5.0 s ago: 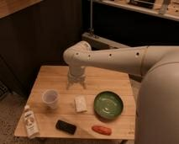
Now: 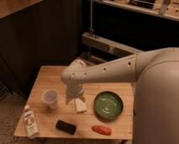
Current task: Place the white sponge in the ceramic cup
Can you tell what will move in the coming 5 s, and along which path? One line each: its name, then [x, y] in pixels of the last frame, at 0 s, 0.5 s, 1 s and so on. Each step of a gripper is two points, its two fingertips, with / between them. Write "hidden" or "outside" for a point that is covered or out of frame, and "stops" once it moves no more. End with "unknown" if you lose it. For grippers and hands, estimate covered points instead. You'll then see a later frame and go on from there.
robot's right gripper: [66, 102]/[82, 99] [66, 104]/[82, 101] [65, 106]/[82, 102] [65, 107]/[82, 103] [65, 108]/[82, 103] [65, 106]/[82, 101] [68, 100]/[83, 96] [68, 102]/[83, 98] [69, 103]/[84, 99] [69, 103]/[84, 100] [69, 104]/[84, 100]

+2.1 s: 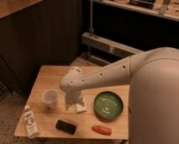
robot's right gripper: [65, 108]/[82, 103] [66, 104]/[82, 100] [68, 100]/[84, 96] [68, 102]/[83, 98] [69, 103]/[83, 99] [69, 104]/[84, 100] [69, 104]/[84, 101] [69, 105]/[84, 101] [70, 104]/[84, 100] [71, 103]/[85, 100] [72, 103]/[85, 100]

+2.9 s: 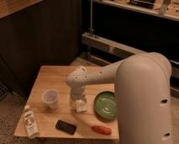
robot's right gripper: [69, 104]/[84, 100] [69, 105]/[84, 101] [70, 104]/[84, 101] [71, 103]/[86, 100] [72, 102]/[85, 99] [72, 101]/[85, 99] [71, 99]/[85, 96] [68, 100]/[88, 96] [68, 101]/[88, 97] stops

